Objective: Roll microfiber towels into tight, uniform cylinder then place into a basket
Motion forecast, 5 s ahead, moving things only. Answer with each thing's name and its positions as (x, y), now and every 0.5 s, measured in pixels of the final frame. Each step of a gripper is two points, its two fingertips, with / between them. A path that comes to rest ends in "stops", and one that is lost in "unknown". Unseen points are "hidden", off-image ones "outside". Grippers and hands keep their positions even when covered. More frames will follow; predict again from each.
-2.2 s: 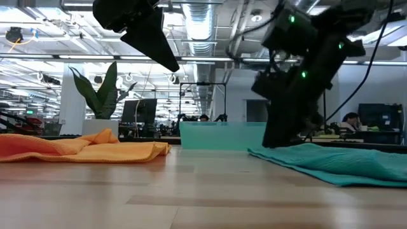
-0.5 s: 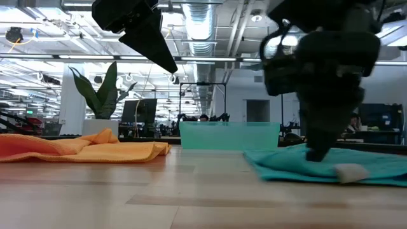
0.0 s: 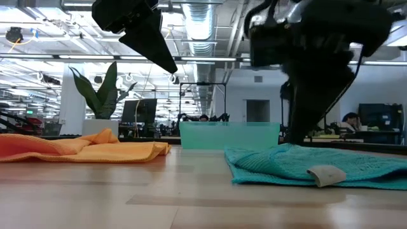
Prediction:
robot's left gripper: (175, 70)/(176, 71) (175, 72)/(174, 73) (192, 61)/(192, 58) (241, 67)/(236, 70) (269, 107)/(257, 120) (279, 133)/(267, 155) (263, 155)/(251, 174) (259, 161)/(254, 171) (265, 157)/(265, 158) (257, 163)/(257, 163) (256, 164)/(255, 164)
robot's right gripper: (296, 133)/(292, 137) (366, 91)/(352, 96) (399, 46)/(382, 50) outside/(397, 48) (387, 51)/(375, 56) (385, 52)/(371, 58) (383, 52)/(369, 58) (382, 44)/(367, 53) outside/(400, 97) outside outside/(400, 124)

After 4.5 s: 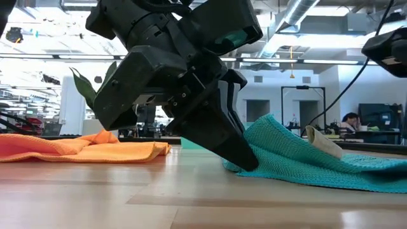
teal microfiber towel: (318, 162) (318, 162) (318, 162) (319, 161) (320, 158) (310, 139) (290, 112) (257, 115) (238, 134) (240, 142) (247, 145)
robot's left gripper: (257, 163)/(257, 164) (256, 164)/(255, 164) (256, 164)/(255, 164) (254, 165)/(254, 165) (250, 168)/(250, 168) (224, 152)/(223, 153) (194, 85)/(193, 85) (196, 85)/(195, 85) (201, 113)/(201, 114) (208, 125)/(207, 125) (210, 124)/(210, 131)
robot's right gripper: outside outside/(400, 124) outside/(404, 147) outside/(393, 187) outside outside outside (335, 71)/(335, 71) (303, 109)/(303, 109) (304, 129)/(304, 128) (305, 129)/(305, 128)

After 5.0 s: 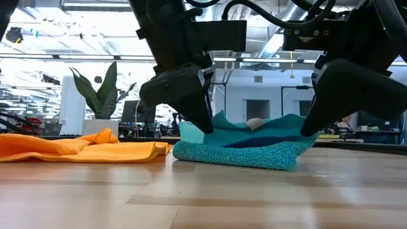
robot's left gripper: (210, 124)/(210, 131) (203, 128)/(197, 139) (204, 145)/(198, 156) (202, 157)/(197, 166) stops
robot's right gripper: (305, 129)/(305, 128) (305, 133)/(305, 131) (308, 138)/(308, 136) (305, 141)/(305, 137) (306, 107)/(307, 102) (298, 23)/(301, 26) (304, 71)/(302, 74) (277, 86)/(275, 90) (261, 123)/(260, 125) (269, 123)/(266, 126) (280, 131)/(278, 134)

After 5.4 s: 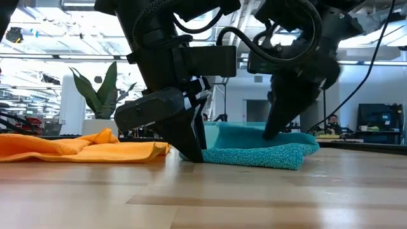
robot's left gripper: (200, 159)/(195, 168) (200, 159)/(195, 168) (199, 159)/(195, 168) (199, 156)/(196, 165) (198, 157)/(197, 164) (223, 136)/(222, 139) (180, 86)/(174, 93) (123, 59)/(117, 69) (112, 75)/(108, 81) (172, 57)/(167, 53) (187, 83)/(181, 81)
robot's right gripper: (264, 132)/(263, 134) (258, 115)/(260, 112) (296, 112)/(295, 108) (323, 109)/(319, 106) (352, 92)/(346, 91) (356, 40)/(346, 44) (333, 31)/(326, 36) outside outside outside outside/(310, 0)

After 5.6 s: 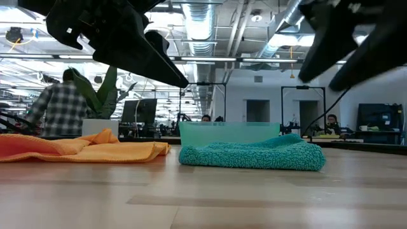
teal microfiber towel: (252, 155) (252, 155) (252, 155) (252, 155) (251, 155) (246, 154) (240, 153) (234, 151) (218, 146) (213, 146) (213, 149)
robot's left gripper: (188, 83)/(180, 81) (187, 85)/(177, 84) (200, 107)/(188, 115) (213, 145)/(203, 162) (204, 158)/(200, 168) (199, 164)/(196, 166) (187, 164)/(186, 164) (180, 155)/(179, 153) (166, 159)/(164, 157) (173, 155)/(172, 153) (179, 155)/(179, 153)
robot's right gripper: (332, 80)/(300, 72) (308, 128)/(284, 118) (316, 148)/(293, 137) (318, 150)/(296, 140) (315, 179)/(293, 165) (306, 169)/(298, 164) (306, 161)/(303, 160) (305, 142)/(302, 141) (281, 123)/(280, 123) (265, 125)/(265, 125) (260, 140)/(260, 140)

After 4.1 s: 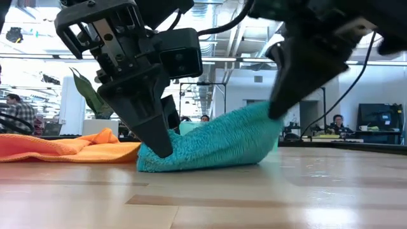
teal microfiber towel: (214, 142) (212, 147) (213, 150) (214, 151) (215, 150) (216, 147) (217, 149) (218, 150) (220, 150) (222, 150) (223, 150)
robot's left gripper: (166, 159)/(165, 157) (174, 154)/(173, 153) (183, 156)/(182, 154) (186, 160)/(183, 155) (188, 145)/(184, 141) (191, 103)/(177, 102) (212, 138)/(205, 143) (201, 145)/(198, 150) (190, 163)/(187, 167) stops
robot's right gripper: (272, 110)/(271, 110) (265, 128)/(265, 128) (258, 140)/(258, 140) (259, 153)/(259, 153) (268, 156)/(268, 156) (268, 157)/(269, 157) (268, 158)/(269, 158) (271, 159)/(271, 159) (271, 160)/(273, 159) (282, 145)/(285, 143) (317, 84)/(312, 83)

